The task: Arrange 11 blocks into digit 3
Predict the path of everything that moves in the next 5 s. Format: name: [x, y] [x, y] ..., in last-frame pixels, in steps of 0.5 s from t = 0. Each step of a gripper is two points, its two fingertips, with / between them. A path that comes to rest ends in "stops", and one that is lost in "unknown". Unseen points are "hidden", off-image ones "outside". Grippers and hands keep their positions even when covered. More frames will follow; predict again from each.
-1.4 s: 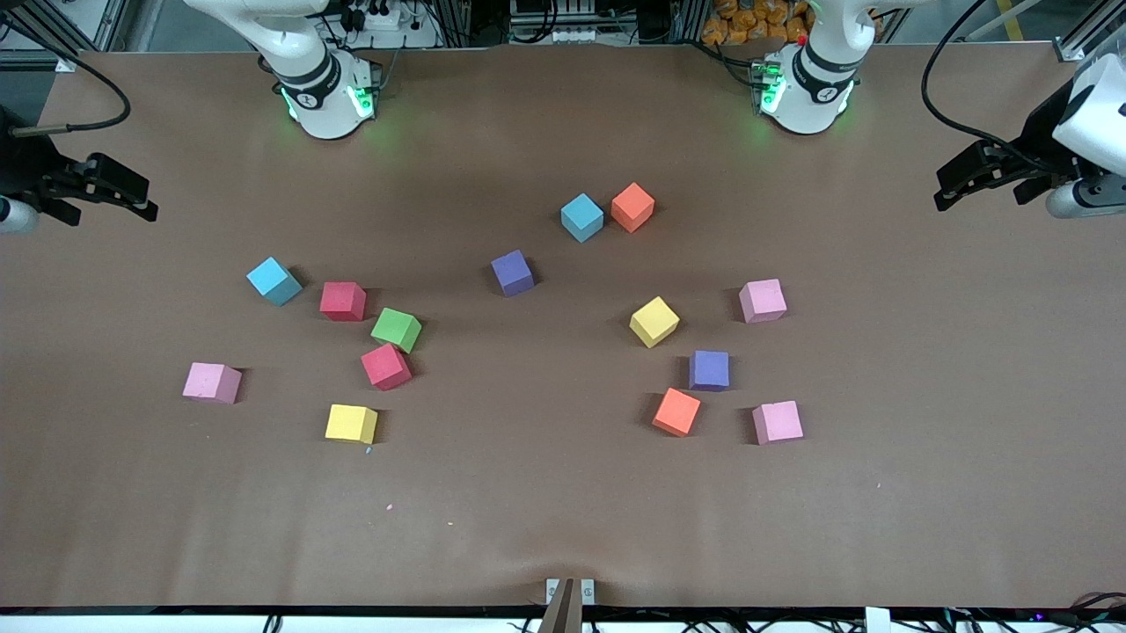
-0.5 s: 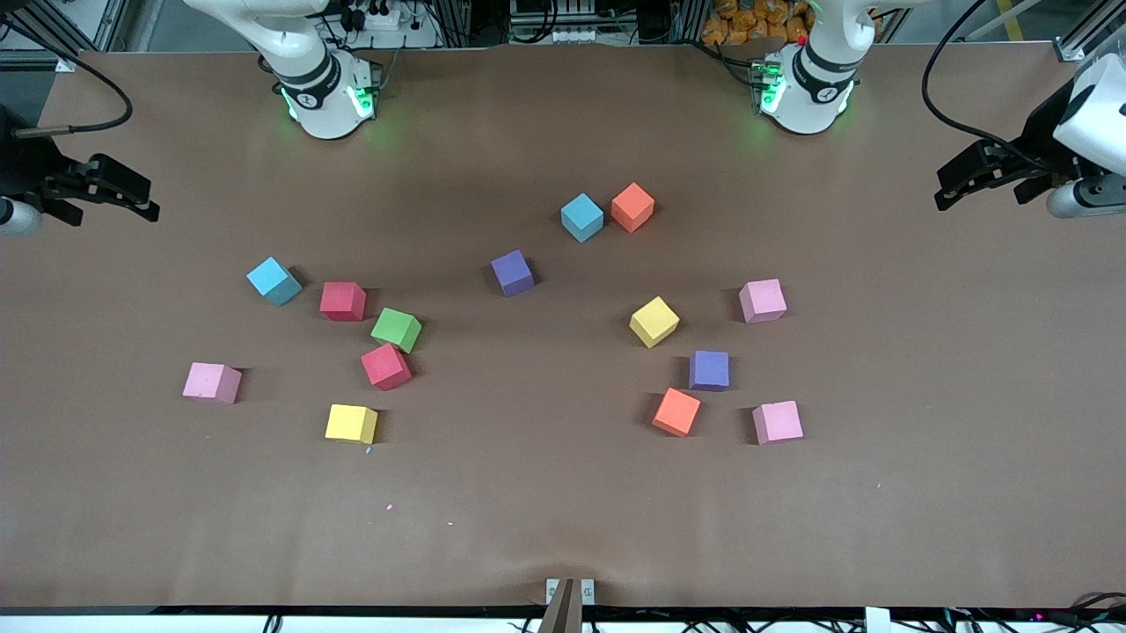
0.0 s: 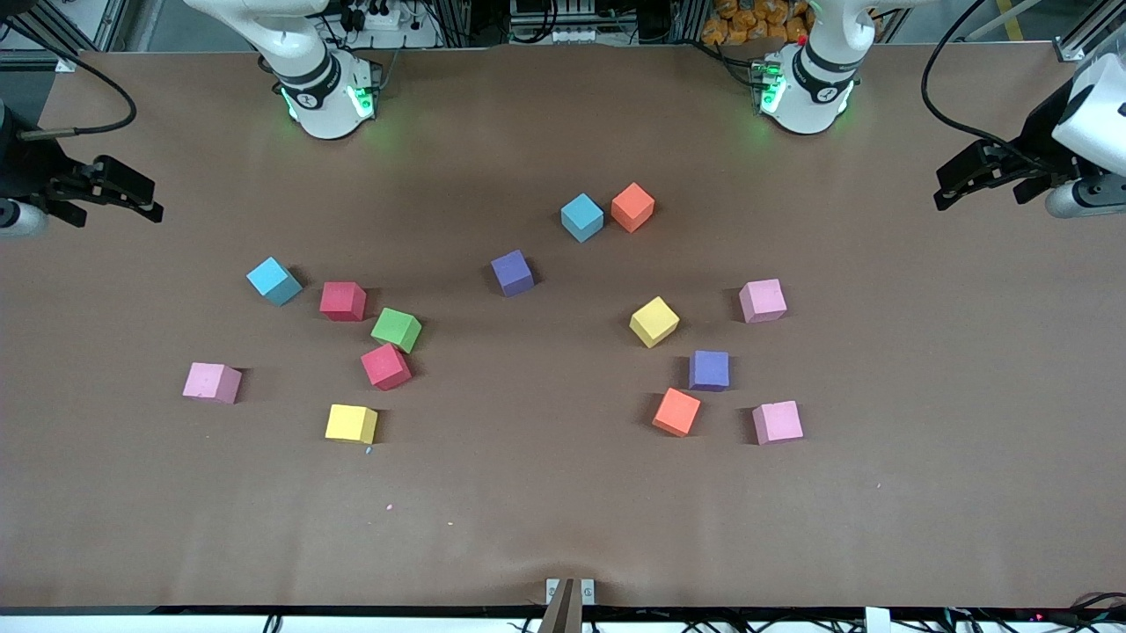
robot's left gripper: [939, 206]/[1012, 198] [920, 201]/[993, 196] [892, 195]/[965, 193] [896, 198]/[968, 195] [897, 202]/[969, 199] [898, 203]/[970, 200] [846, 202]/[916, 198] [755, 229]/[817, 221] [691, 224]/[744, 205] [652, 217]/[699, 193] [630, 220]/[674, 197]
robot's right gripper: [88, 220]/[159, 216] [113, 238]/[180, 233] [159, 267]/[223, 259] [194, 284]/[255, 274] [273, 313]/[331, 297] [337, 307]/[390, 286] [404, 292]/[448, 267] [434, 285]/[474, 259] [449, 290]/[488, 263] [489, 280]/[526, 255] [495, 279]/[532, 257]

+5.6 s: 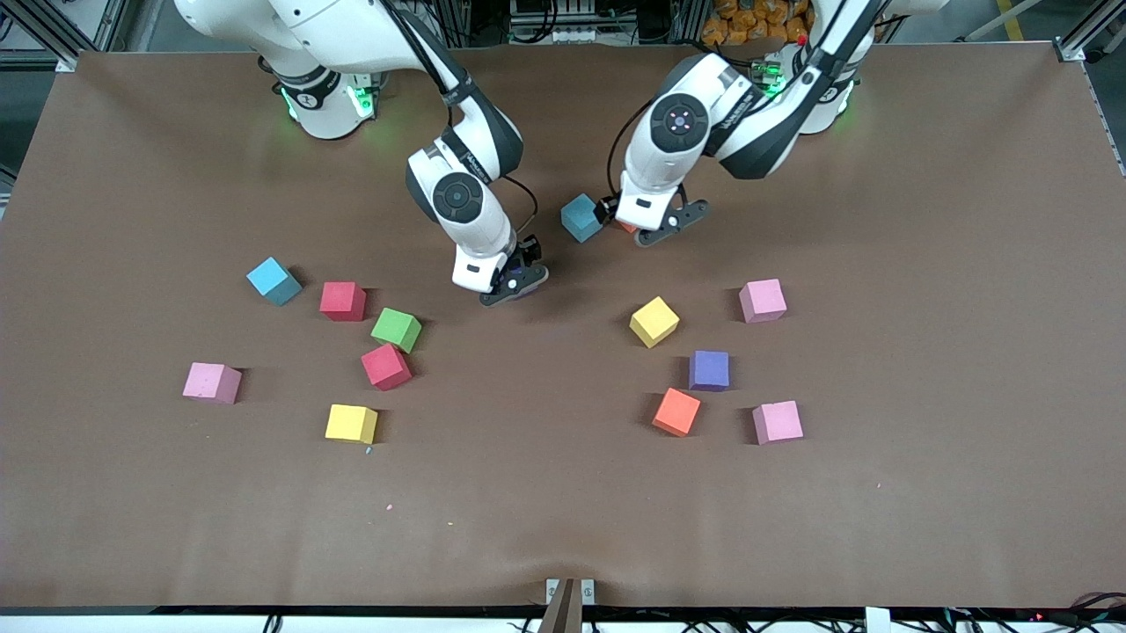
purple block: hidden hidden [473, 243] [478, 220] [491, 204] [499, 195] stops
light blue block: [582, 216] [582, 216] [582, 216] [582, 216] [584, 222] [582, 222] [581, 223] [598, 241] [617, 254] [604, 230] [575, 201]
robot's left gripper: [608, 219]/[649, 197] [577, 210]/[614, 186] [563, 207]/[597, 182] [562, 215]/[596, 191] [565, 224]/[598, 201] [573, 225]/[594, 211] [570, 222]/[590, 211] [588, 244]/[609, 230] [615, 265]/[635, 248] [592, 227]/[613, 212] [566, 206]/[579, 185]
robot's right gripper: [502, 281]/[527, 268] [489, 271]/[511, 253] [464, 251]/[478, 227] [466, 232]/[470, 206] [482, 216]/[483, 191] [490, 203]/[491, 180] [501, 206]/[502, 183] [499, 215]/[502, 184] [499, 210]/[504, 172] [447, 244]/[466, 205] [390, 292]/[423, 259]

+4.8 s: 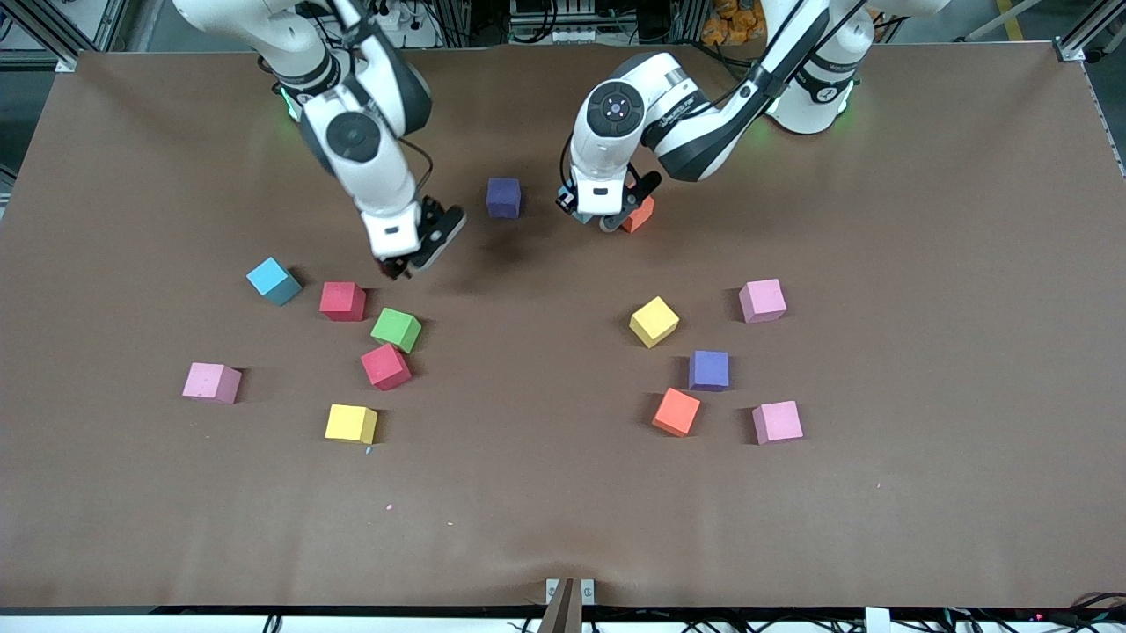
light blue block: [579, 202] [568, 200] [558, 198] [547, 195] [544, 197] [540, 199] stops
green block: [396, 329] [396, 329] [396, 329] [396, 329] [397, 330] [398, 330] [398, 328] [398, 307] [401, 287] [417, 269] hidden
robot's left gripper: [574, 207]/[592, 189] [549, 202]/[555, 179] [551, 202]/[551, 179] [549, 204]/[550, 182] [546, 200]/[547, 178] [541, 208]/[543, 186] [536, 209]/[538, 187] [535, 208]/[536, 186] [534, 209]/[536, 186] [532, 217]/[536, 178] [555, 233]/[559, 193]
robot's right gripper: [407, 275]/[436, 239] [368, 318]/[404, 287] [352, 316]/[397, 303] [363, 310]/[407, 322] [369, 314]/[409, 332] [376, 322]/[413, 339] [387, 326]/[412, 335] [382, 309]/[410, 308] [387, 291]/[413, 277] [400, 274]/[420, 252] [402, 266]/[415, 239]

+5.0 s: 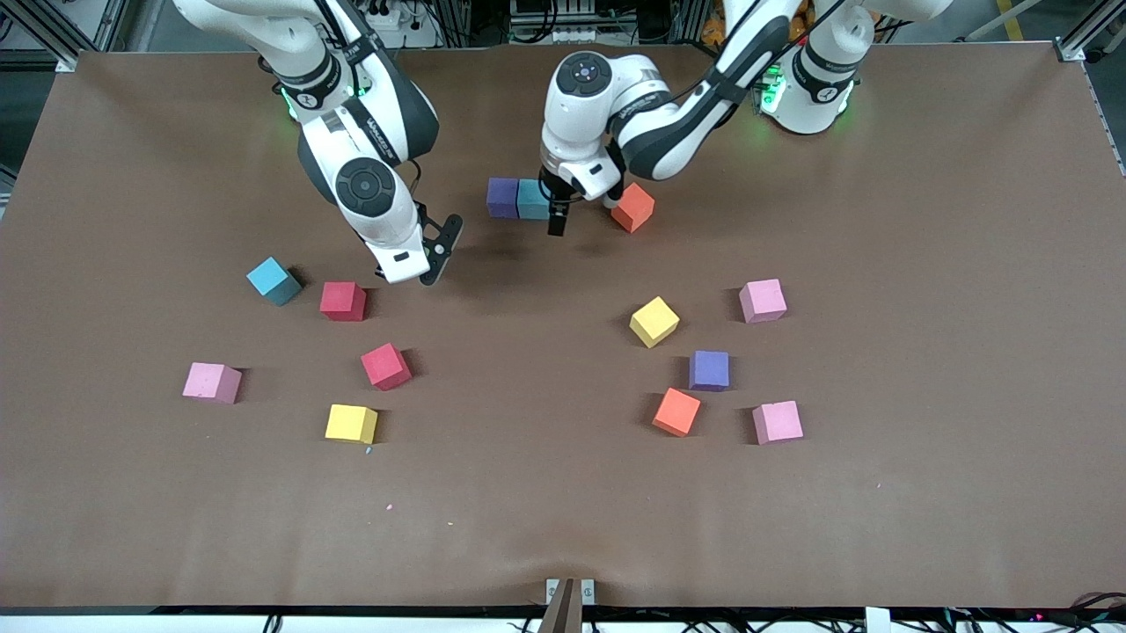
green block: hidden hidden [441, 224] [457, 205] [468, 198] stops
orange block: [632, 207] [632, 207] [632, 207] [632, 207] [632, 207] [632, 207] [634, 209] [636, 213] [640, 217] [638, 228] [627, 243]
robot's left gripper: [555, 233]/[559, 193] [598, 236]/[608, 196] [620, 234]/[635, 195] [620, 223]/[640, 186] [622, 212]/[648, 180] [619, 214]/[647, 184] [626, 215]/[643, 195] [627, 218]/[643, 199] [630, 222]/[646, 204] [629, 231]/[646, 212] [618, 247]/[634, 227]
robot's right gripper: [402, 266]/[415, 239] [419, 255]/[426, 228] [443, 239]/[446, 212] [456, 217]/[458, 192] [469, 212]/[471, 188] [470, 214]/[473, 191] [472, 213]/[474, 190] [474, 213]/[475, 189] [474, 217]/[476, 184] [462, 213]/[468, 174] [433, 242]/[450, 202]

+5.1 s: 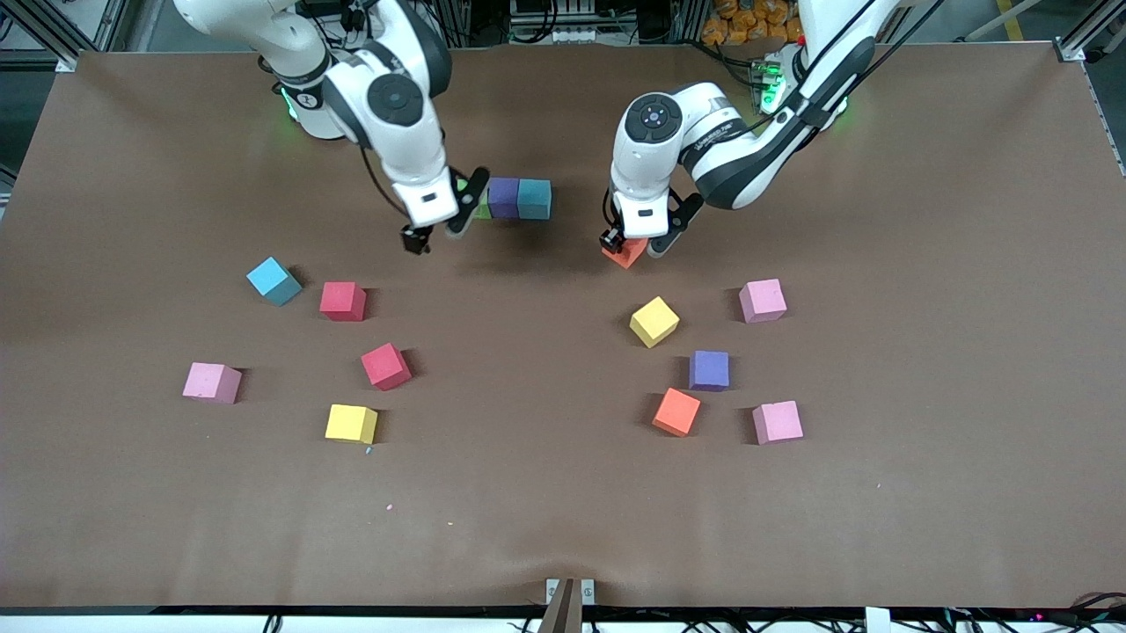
orange block: [625, 246] [628, 271] [643, 294] [651, 288] [658, 280] stops
red block: [385, 366] [385, 366] [385, 366] [385, 366] [385, 366] [385, 366] [385, 366] [386, 368] [393, 357] [437, 282] [450, 264]
robot's left gripper: [616, 250]/[633, 230] [618, 273]/[634, 252] [638, 301]/[651, 277] [655, 300]/[667, 273] [655, 292]/[666, 263] stops
robot's right gripper: [424, 250]/[445, 210] [388, 287]/[426, 253] [353, 353]/[397, 327] [373, 384]/[414, 358] [371, 388]/[411, 362] [367, 383]/[407, 354] [368, 379]/[408, 353] [364, 375]/[402, 355] [374, 360]/[402, 349] [418, 289]/[448, 283] [453, 244]/[482, 242]

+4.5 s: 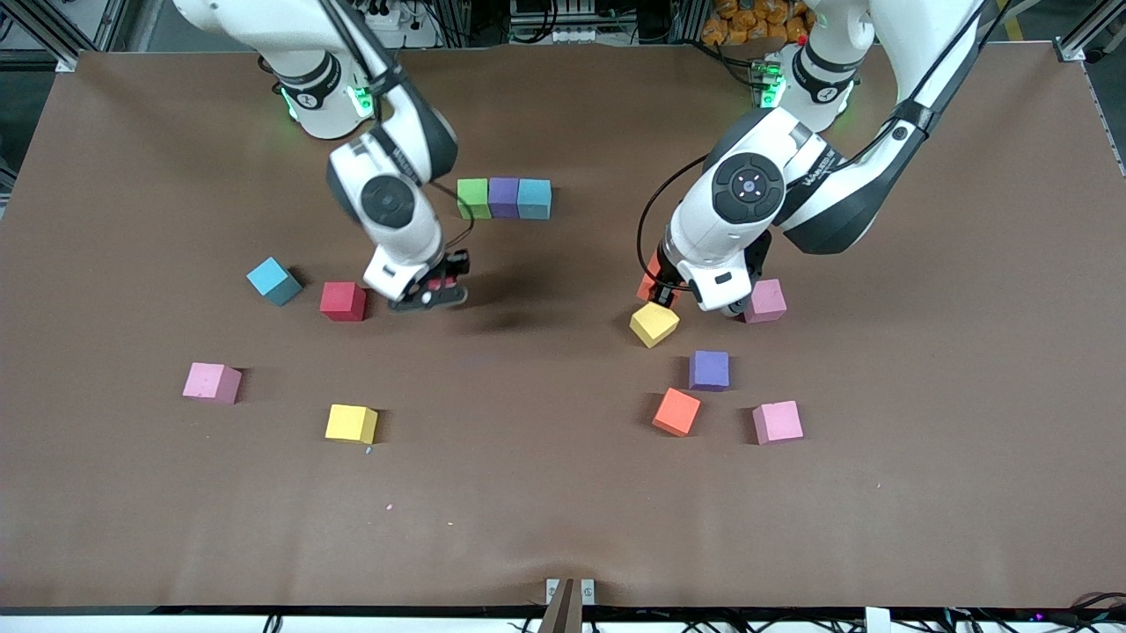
red block: [440, 278] [451, 263] [461, 248] [468, 238] [472, 234] stops
robot's right gripper: [421, 285]/[450, 280] [453, 243]/[481, 242] [451, 240]/[478, 240] [456, 236]/[483, 236] [463, 231]/[490, 230] [462, 230]/[489, 229] [459, 227]/[486, 226] [455, 225]/[486, 225] [444, 223]/[488, 222] [402, 260]/[447, 259] [330, 294]/[377, 294]

